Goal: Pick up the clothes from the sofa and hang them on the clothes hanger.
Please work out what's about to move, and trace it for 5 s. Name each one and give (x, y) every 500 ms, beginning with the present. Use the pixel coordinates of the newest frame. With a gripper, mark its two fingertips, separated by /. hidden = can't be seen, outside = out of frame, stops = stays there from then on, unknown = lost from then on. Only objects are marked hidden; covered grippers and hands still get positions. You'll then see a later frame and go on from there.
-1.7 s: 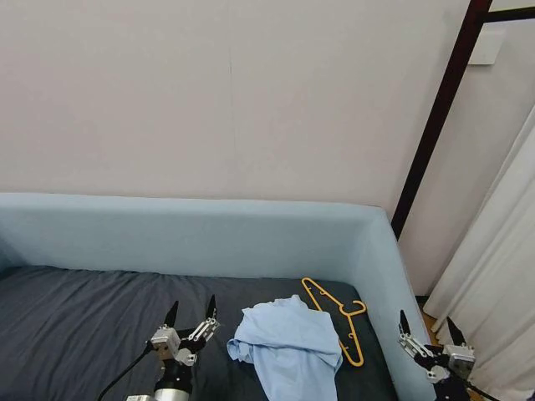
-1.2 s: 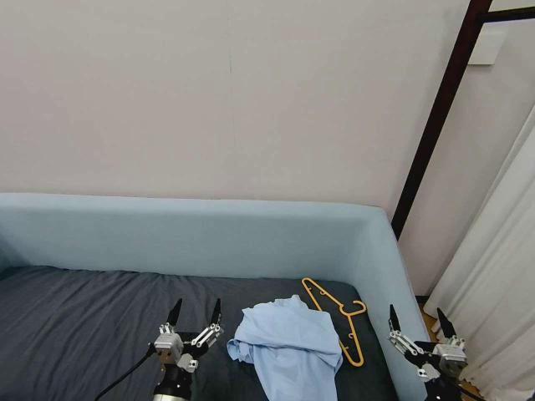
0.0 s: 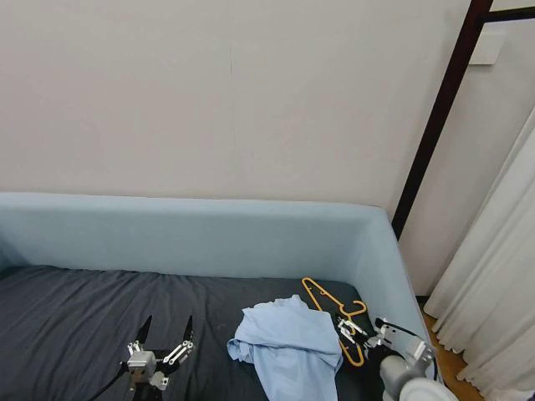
light blue shirt: (290, 346) (290, 346) (290, 346) (290, 346) (290, 346) (290, 345) (296, 335) (305, 309) (324, 266) (331, 229) (318, 205)
robot's left gripper: (152, 319)/(189, 318) (140, 322)/(179, 320) (137, 325)/(176, 322) (135, 326)/(176, 323) (138, 325)/(178, 322) (138, 324)/(177, 320) (136, 323)/(176, 319) (135, 323)/(175, 318) (129, 320)/(170, 315) (125, 319)/(166, 313) (120, 318)/(161, 311)
robot's right gripper: (364, 331)/(340, 316) (355, 338)/(333, 320) (356, 352)/(334, 333) (348, 352)/(326, 335) (337, 347)/(328, 341) (329, 336)/(329, 336) (315, 287)/(315, 287) (327, 227)/(327, 227) (342, 167)/(342, 167) (350, 97)/(350, 97) (333, 92)/(332, 92)

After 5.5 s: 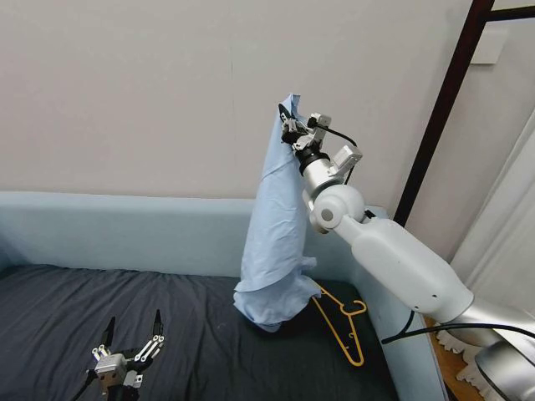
light blue shirt: (275, 232) (268, 276) (284, 307) (285, 317) (290, 324) (299, 333) (299, 333) (299, 333) (299, 332) (299, 326) (299, 316)
robot's left gripper: (115, 320)/(156, 313) (119, 319)/(160, 312) (131, 319)/(170, 313) (128, 319)/(167, 313) (120, 319)/(160, 312) (110, 321)/(151, 313) (91, 331)/(135, 322) (82, 334)/(128, 324) (89, 336)/(134, 326) (92, 336)/(137, 325) (95, 334)/(139, 324)
robot's right gripper: (282, 106)/(282, 106) (318, 199)/(318, 199) (338, 282)/(338, 282) (355, 337)/(355, 337) (377, 317)/(357, 320) (344, 285)/(314, 293) (290, 274)/(268, 287) (273, 291)/(253, 305) (276, 307)/(267, 313) (267, 302)/(267, 302) (272, 268)/(271, 268)

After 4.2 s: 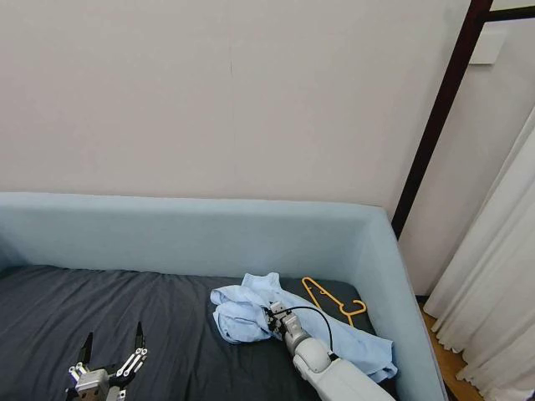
light blue shirt: (299, 332) (299, 322) (299, 312) (297, 300) (289, 282) (282, 264) (287, 307) (298, 325) (299, 322) (302, 322) (305, 325)
robot's left gripper: (92, 336)/(137, 325) (92, 336)/(137, 326) (98, 331)/(141, 322) (97, 329)/(141, 319) (92, 328)/(136, 318) (96, 327)/(139, 317) (104, 326)/(146, 317) (115, 325)/(156, 317) (104, 326)/(146, 318) (105, 325)/(147, 317) (101, 325)/(144, 317)
robot's right gripper: (272, 304)/(266, 308) (268, 294)/(268, 294) (272, 248)/(272, 248) (267, 180)/(267, 180) (270, 106)/(270, 106) (283, 59)/(282, 59) (324, 243)/(324, 243) (358, 297)/(358, 297) (387, 295)/(370, 295) (417, 296)/(383, 300) (418, 291)/(383, 297)

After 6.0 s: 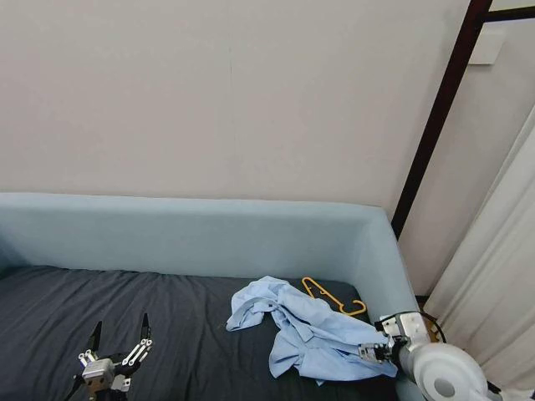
light blue shirt: (309, 332) (310, 333) (310, 333) (310, 333) (310, 333) (310, 333) (310, 332) (310, 330) (306, 328) (300, 325) (298, 323)
robot's left gripper: (101, 324)/(143, 316) (99, 325)/(142, 317) (94, 328)/(137, 319) (93, 330)/(137, 320) (95, 330)/(138, 321) (96, 330)/(139, 321) (97, 329)/(139, 320) (101, 329)/(143, 321) (162, 316)/(192, 326) (174, 321)/(198, 331) (198, 312)/(220, 320)
robot's right gripper: (398, 341)/(363, 346) (353, 315)/(324, 327) (327, 317)/(301, 331) (323, 332)/(298, 346) (320, 338)/(307, 344) (318, 342)/(311, 346) (316, 339)/(315, 339) (317, 323)/(317, 323) (311, 296)/(310, 296) (289, 281)/(289, 281) (286, 278)/(286, 278)

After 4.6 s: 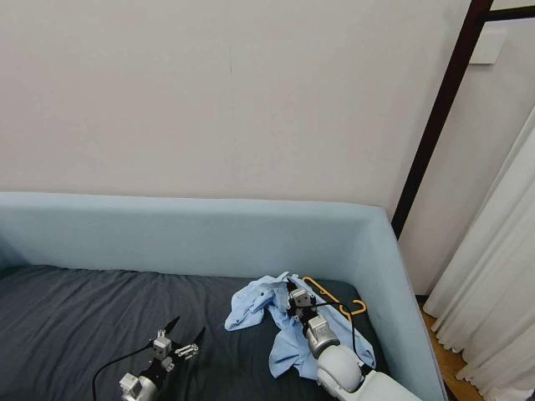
light blue shirt: (298, 324) (298, 322) (298, 322) (298, 322) (299, 322) (297, 316) (272, 292) (238, 277) (232, 294) (225, 310) (221, 320)
robot's left gripper: (179, 319)/(203, 328) (203, 312)/(225, 320) (225, 322)/(246, 327) (222, 325)/(238, 327) (230, 326)/(234, 326) (221, 317)/(221, 317) (190, 247)/(190, 247) (153, 180)/(153, 180) (126, 120)/(126, 120) (163, 195)/(163, 195) (184, 238)/(184, 238)
robot's right gripper: (288, 281)/(288, 281) (287, 278)/(287, 278) (290, 277)/(290, 277) (290, 279)/(290, 279) (291, 279)/(290, 279) (297, 274)/(297, 274) (305, 229)/(305, 229) (313, 166)/(313, 166) (307, 109)/(307, 110) (295, 208)/(295, 208) (299, 263)/(299, 263)

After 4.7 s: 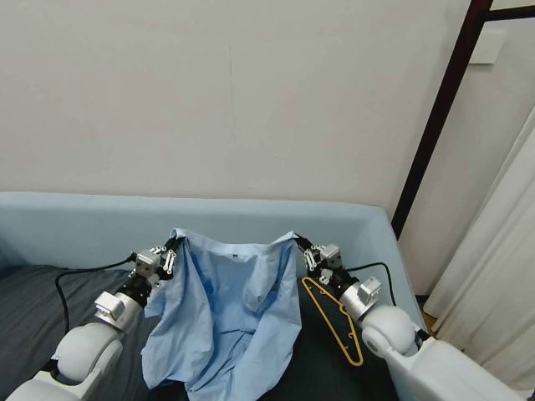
light blue shirt: (222, 317) (220, 322) (217, 326) stops
orange plastic hanger: (337, 318) (337, 318) (337, 318) (337, 318) (337, 318) (337, 318) (337, 319) (336, 314) (331, 289) (310, 281) (286, 290)
robot's left gripper: (179, 231)/(179, 231) (185, 235)/(186, 235) stops
robot's right gripper: (296, 234)/(296, 234) (302, 278)/(300, 279) (342, 307)/(327, 313) (353, 315)/(329, 322) (358, 316)/(333, 318) (364, 325)/(343, 326) (357, 327)/(348, 327) (356, 329)/(355, 329) (356, 296)/(355, 297) (352, 282)/(351, 283) (331, 304)/(329, 305)

